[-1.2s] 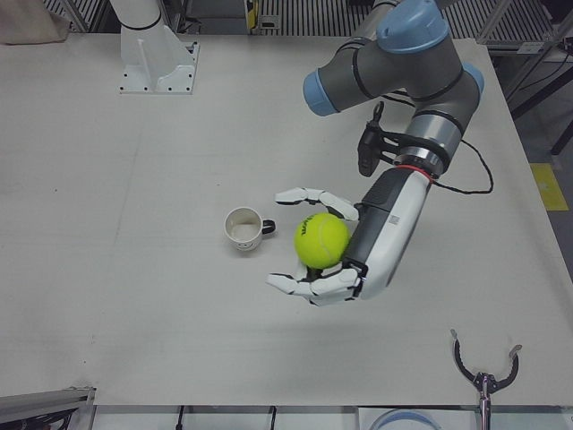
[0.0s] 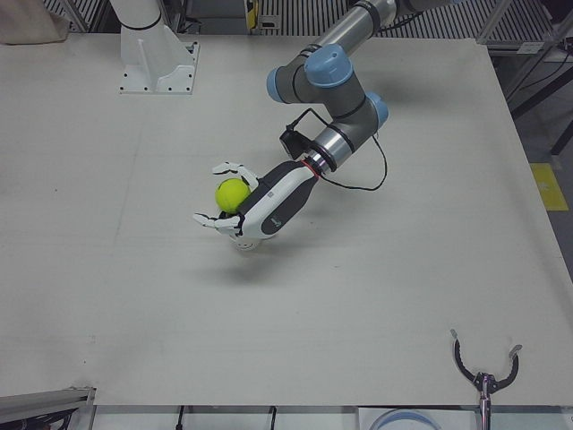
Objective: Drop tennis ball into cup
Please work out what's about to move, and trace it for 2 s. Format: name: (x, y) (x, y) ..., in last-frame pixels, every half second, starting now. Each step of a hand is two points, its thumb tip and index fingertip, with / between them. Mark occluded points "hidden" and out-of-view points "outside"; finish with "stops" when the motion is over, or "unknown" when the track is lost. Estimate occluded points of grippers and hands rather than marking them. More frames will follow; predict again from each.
yellow tennis ball: (233, 195) (237, 207) (242, 219) (246, 231) (246, 231)
robot hand: (213, 171)/(194, 217) (210, 173)/(194, 234) (208, 175)/(193, 252) (205, 176)/(192, 270) (269, 249)/(297, 385)

